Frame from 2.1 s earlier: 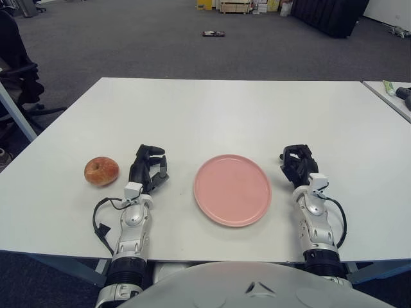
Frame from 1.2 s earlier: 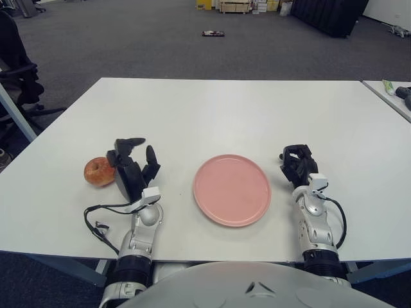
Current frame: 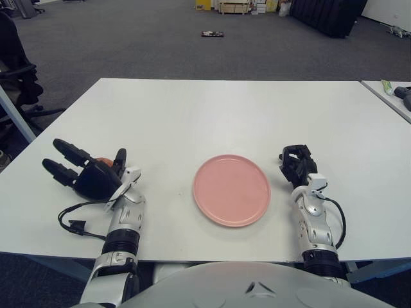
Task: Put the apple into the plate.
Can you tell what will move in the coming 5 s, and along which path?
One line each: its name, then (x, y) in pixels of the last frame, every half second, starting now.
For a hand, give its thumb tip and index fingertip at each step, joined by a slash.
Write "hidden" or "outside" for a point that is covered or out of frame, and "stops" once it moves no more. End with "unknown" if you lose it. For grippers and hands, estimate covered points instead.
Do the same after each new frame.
red apple: (101, 171) (92, 171) (95, 166) (101, 163) (107, 163) (112, 164) (114, 164) (117, 161) stops
left robot hand: (123, 149)/(54, 141) (118, 151)/(49, 146) (126, 154)/(68, 145) (130, 156)/(83, 142) (131, 155)/(98, 143) (132, 158)/(109, 146) (133, 160)/(114, 144) (137, 162)/(123, 142) (138, 164)/(129, 142) (137, 166)/(131, 144) (137, 168)/(134, 146)

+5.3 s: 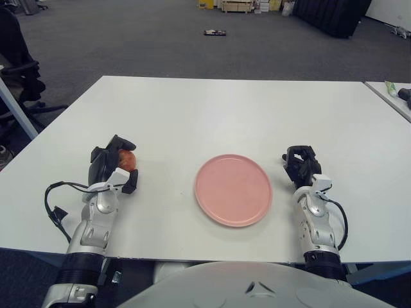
red apple: (120, 162) (134, 138) (152, 132) (182, 137) (209, 151) (230, 174) (238, 186) stops
left robot hand: (136, 169)/(136, 148) (148, 149)/(150, 127) (163, 142)/(170, 123) (189, 150)/(199, 132) (212, 166)/(226, 152) (230, 190)/(246, 179) (237, 201)/(254, 193) (240, 200)/(256, 191) (240, 200)/(255, 183) (241, 184)/(258, 139) (206, 154)/(210, 108)

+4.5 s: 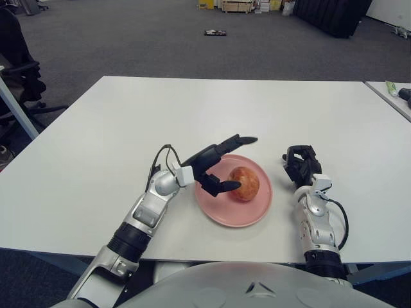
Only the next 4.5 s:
left robot hand: (241, 184)/(258, 139) (206, 154)/(210, 108) (174, 138)/(168, 98) (159, 145)/(151, 120) (160, 153)/(161, 141) (164, 155)/(163, 148) (166, 155)/(164, 149) (167, 155)/(166, 150) stops

